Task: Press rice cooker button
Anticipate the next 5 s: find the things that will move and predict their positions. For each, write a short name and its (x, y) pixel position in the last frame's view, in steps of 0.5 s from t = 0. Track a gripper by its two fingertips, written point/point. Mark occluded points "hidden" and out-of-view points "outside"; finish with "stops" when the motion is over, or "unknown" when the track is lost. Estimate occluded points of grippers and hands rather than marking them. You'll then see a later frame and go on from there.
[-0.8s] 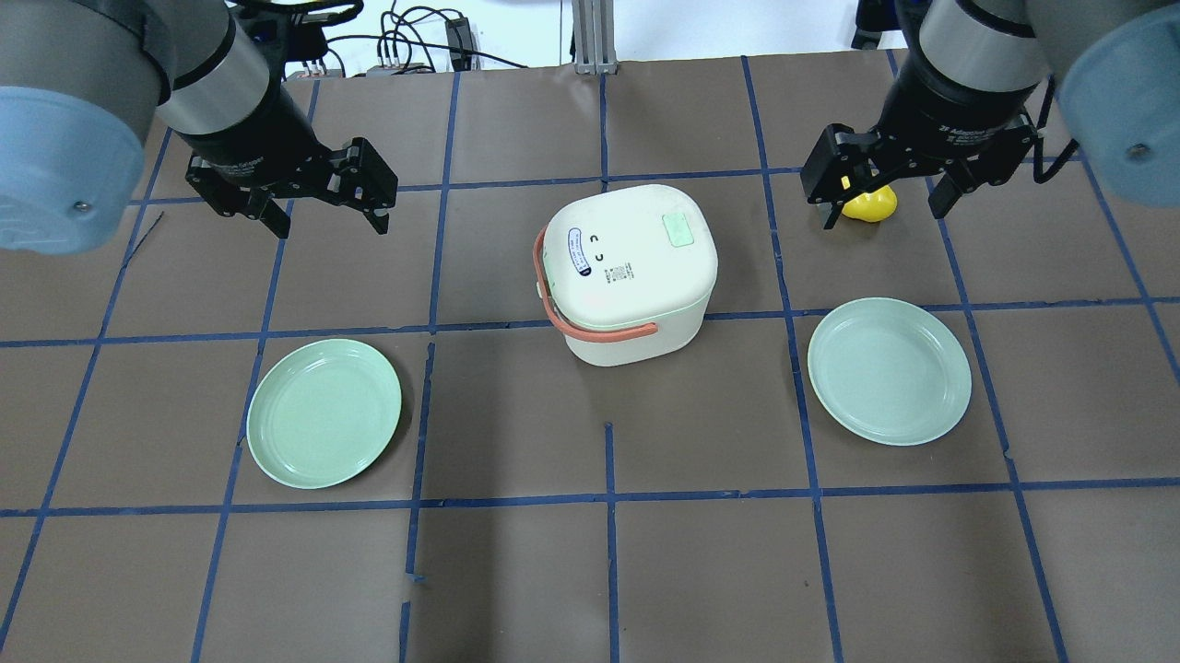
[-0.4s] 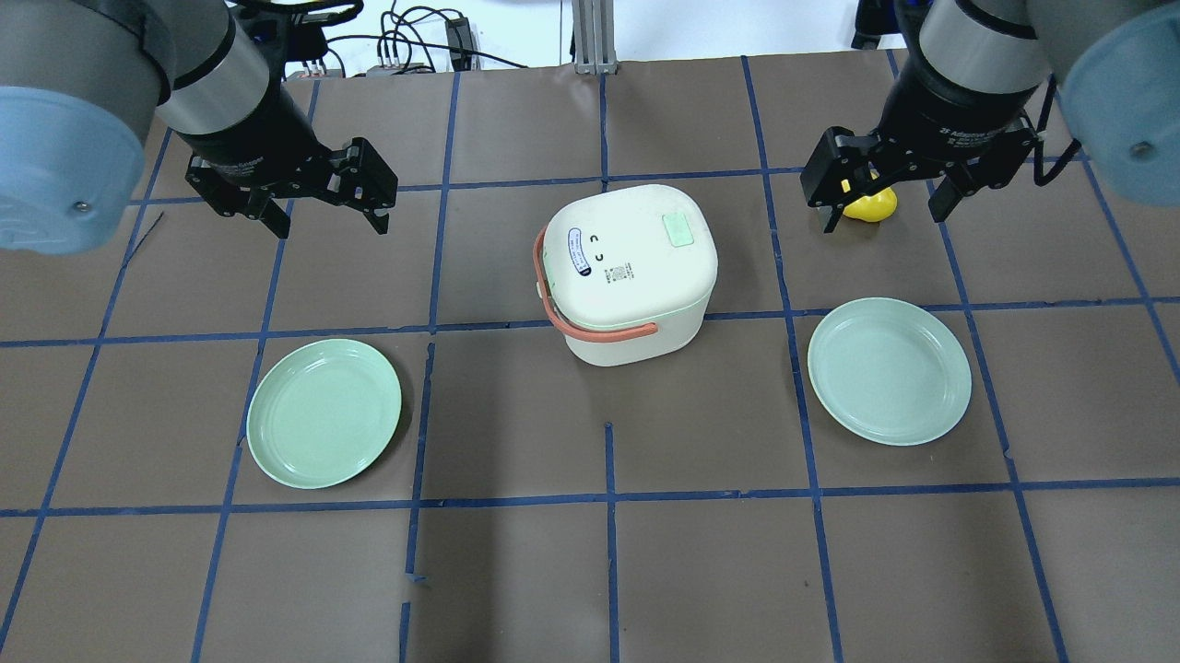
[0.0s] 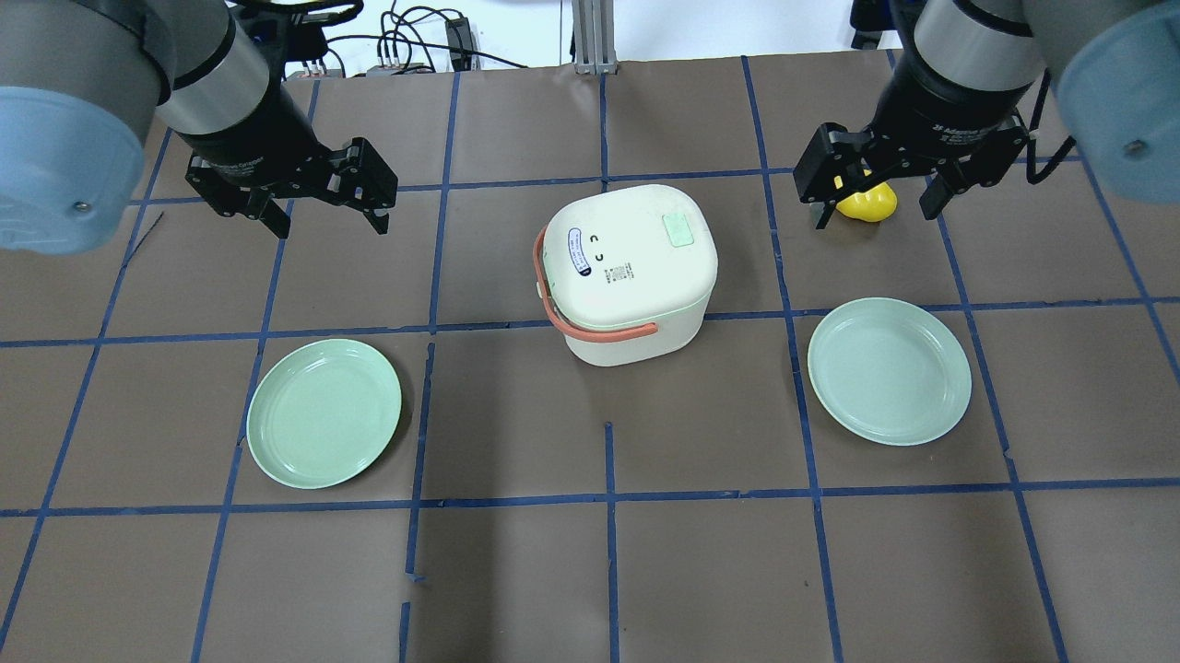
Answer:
white rice cooker lid: (629, 252) (629, 252) (629, 252) (629, 252) (629, 252) (629, 252) (629, 250) (591, 219) (559, 215) stops
robot's right gripper: (820, 219)/(921, 211) (724, 204)/(816, 197) (681, 224)/(730, 220) (694, 223)/(695, 223) (687, 214)/(688, 214) (683, 219)/(683, 219) (682, 213)/(683, 213) (670, 130)/(715, 128) (667, 103)/(766, 97) (726, 185)/(829, 179) (811, 225)/(915, 225)

